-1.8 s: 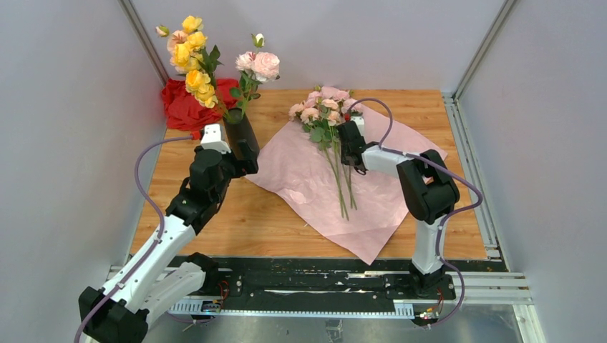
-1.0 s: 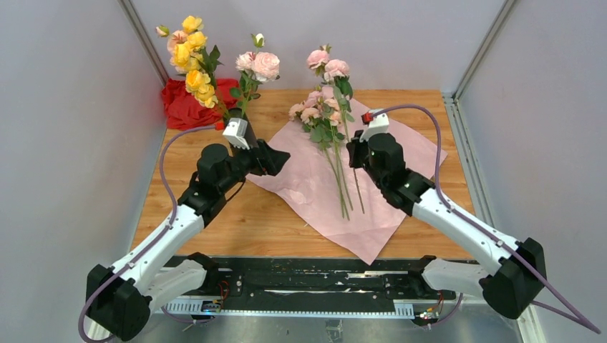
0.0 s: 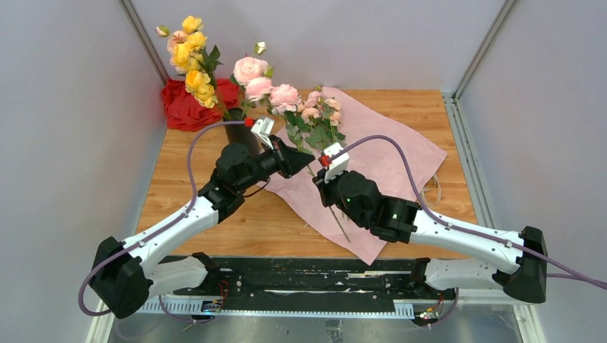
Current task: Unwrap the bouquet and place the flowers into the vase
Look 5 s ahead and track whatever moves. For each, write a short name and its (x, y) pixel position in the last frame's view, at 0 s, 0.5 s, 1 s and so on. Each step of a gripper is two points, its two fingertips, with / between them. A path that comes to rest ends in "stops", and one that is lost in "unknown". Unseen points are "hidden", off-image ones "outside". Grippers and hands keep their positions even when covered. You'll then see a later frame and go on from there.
large pink rose stem: (288, 120) (268, 96) (208, 53) (190, 36) (201, 46) (218, 64) (235, 80) (245, 87) stops
robot's left gripper: (312, 155)/(313, 155) (299, 133)/(299, 133) (233, 80)/(234, 80) (210, 58)/(210, 58) (212, 55)/(213, 55) (212, 89)/(243, 82) (200, 100)/(232, 91) (210, 143)/(240, 137) (214, 149)/(243, 143) stops
robot's right gripper: (314, 178)/(314, 178) (320, 173)/(330, 168) (332, 177)/(341, 173) (338, 176)/(347, 172) (337, 178)/(346, 174) (336, 180)/(345, 176) (336, 176)/(343, 173) (338, 165)/(344, 163) (334, 175)/(339, 174) (337, 177)/(341, 176) (344, 175)/(349, 175)

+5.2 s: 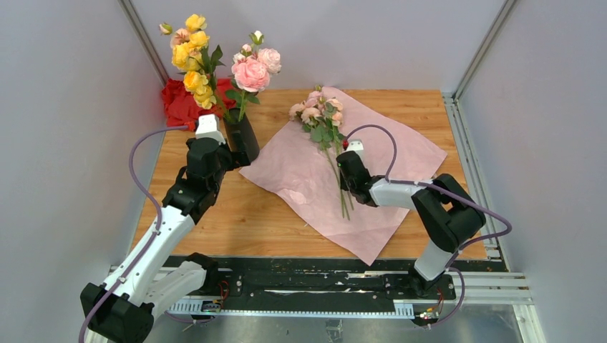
branched pale pink rose stem: (324, 128) (326, 126) (317, 127) (308, 129) (300, 128) (296, 118) (316, 84) (322, 65) (329, 65) (285, 67) (196, 60)
peach rose stem: (337, 134) (340, 134) (343, 138) (346, 142) (349, 145) (349, 145) (349, 145) (347, 152) stops
robot's left gripper: (216, 150)/(245, 145) (219, 151)/(247, 147) (251, 156)/(278, 157) (286, 152)/(310, 156) (311, 136)/(331, 137) (318, 138)/(334, 137) (337, 133)/(337, 133) (334, 129)/(334, 129) (322, 132)/(322, 132) (282, 129)/(282, 129) (236, 125)/(237, 125)
robot's right gripper: (344, 178)/(348, 177) (345, 178)/(345, 178) (359, 152)/(359, 152) (358, 157)/(358, 157) (341, 168)/(341, 168) (342, 167)/(342, 167) (343, 171)/(343, 171) (340, 172)/(353, 167) (334, 166)/(353, 159) (329, 163)/(348, 156) (322, 168)/(339, 161)

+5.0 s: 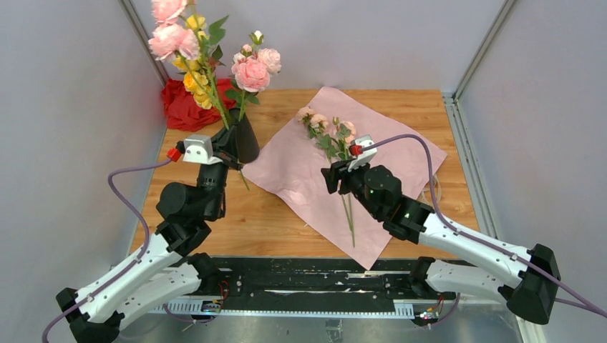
branched pale pink rose stem: (191, 60) (189, 42) (198, 27) (204, 23) (203, 41) (202, 55) stops
peach rose stem: (346, 156) (346, 156) (346, 156) (346, 156) (346, 156) (346, 156) (346, 156) (346, 156) (347, 154) (350, 142) (342, 128)
robot's left gripper: (236, 125)/(236, 125) (219, 85)/(219, 85) (226, 48)/(226, 48) (221, 47)/(221, 47) (225, 70)/(225, 70) (208, 91)/(234, 84) (224, 104)/(251, 98) (226, 130)/(251, 123) (237, 143)/(262, 138) (254, 144)/(278, 142) (302, 143)/(318, 148)
robot's right gripper: (322, 168)/(339, 161) (326, 174)/(343, 168) (332, 174)/(347, 168) (331, 175)/(346, 170) (329, 177)/(344, 172) (328, 178)/(343, 172) (335, 166)/(350, 164) (339, 174)/(352, 173) (349, 186)/(352, 186) (351, 178)/(351, 178) (346, 168)/(346, 168)

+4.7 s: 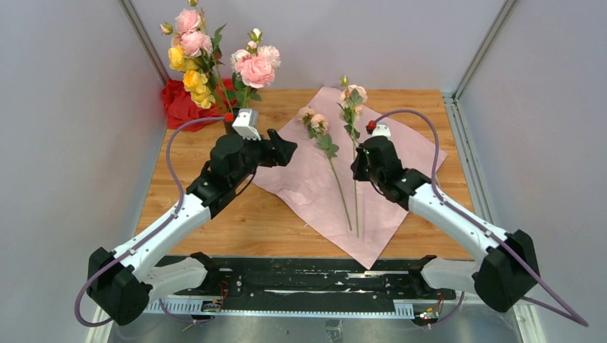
peach rose stem: (353, 128) (335, 128) (317, 128) (320, 123) (282, 80) (208, 56) (197, 40) (200, 36) (205, 53) (216, 88) (215, 94)
robot's left gripper: (276, 142)/(296, 144) (317, 149)/(331, 156) (319, 150)/(331, 156) (326, 151)/(326, 151) (292, 113)/(292, 113) (217, 84)/(217, 84) (204, 58)/(204, 58) (210, 50)/(210, 50) (214, 69)/(214, 69) (201, 83)/(232, 77) (189, 89)/(222, 81)
robot's right gripper: (353, 166)/(353, 166) (337, 169)/(337, 169) (324, 176)/(324, 176) (323, 177)/(324, 176) (346, 165)/(359, 162) (343, 173)/(355, 171) (348, 172)/(359, 170) (350, 173)/(361, 171) (349, 176)/(359, 174) (345, 178)/(355, 176) (341, 183)/(351, 181)

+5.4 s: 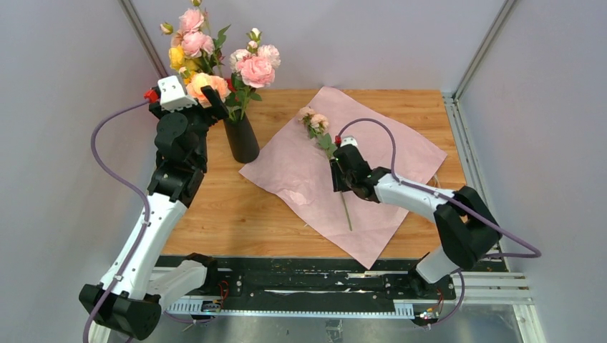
long peach rose stem: (323, 145) (323, 145) (323, 145) (324, 144) (327, 141) (321, 159) (321, 158) (329, 139) (323, 125) (301, 141) (300, 142)
robot's left gripper: (182, 100)/(215, 89) (192, 126)/(221, 116) (191, 133)/(221, 124) (197, 133)/(227, 127) (222, 131)/(249, 133) (266, 144)/(287, 150) (270, 147)/(290, 154) (282, 153)/(302, 161) (301, 152)/(317, 162) (307, 151)/(318, 158) (314, 154)/(315, 154)
robot's right gripper: (335, 182)/(345, 180) (334, 184)/(343, 182) (329, 172)/(337, 171) (331, 171)/(331, 171) (335, 159)/(335, 159) (333, 175)/(337, 174) (328, 170)/(328, 170) (335, 163)/(335, 163) (330, 153)/(330, 153) (311, 172)/(311, 172) (309, 174)/(309, 174)

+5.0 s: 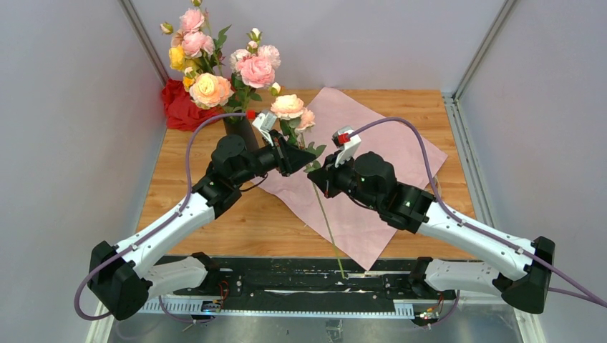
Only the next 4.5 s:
long peach rose stem: (300, 142) (300, 138) (305, 137) (296, 125) (232, 101) (214, 73) (216, 52) (228, 55) (229, 56) (222, 54)
robot's left gripper: (314, 154)/(315, 154) (311, 153)/(315, 155) (314, 155)/(314, 155) (304, 146)/(304, 146) (250, 114)/(250, 114) (223, 83)/(223, 83) (219, 54)/(219, 54) (220, 57)/(220, 57) (224, 59)/(224, 59) (221, 53)/(222, 53)
robot's right gripper: (309, 174)/(309, 174) (313, 170)/(313, 170) (314, 170)/(314, 170) (316, 169)/(334, 161) (323, 171)/(342, 163) (322, 175)/(341, 167) stops

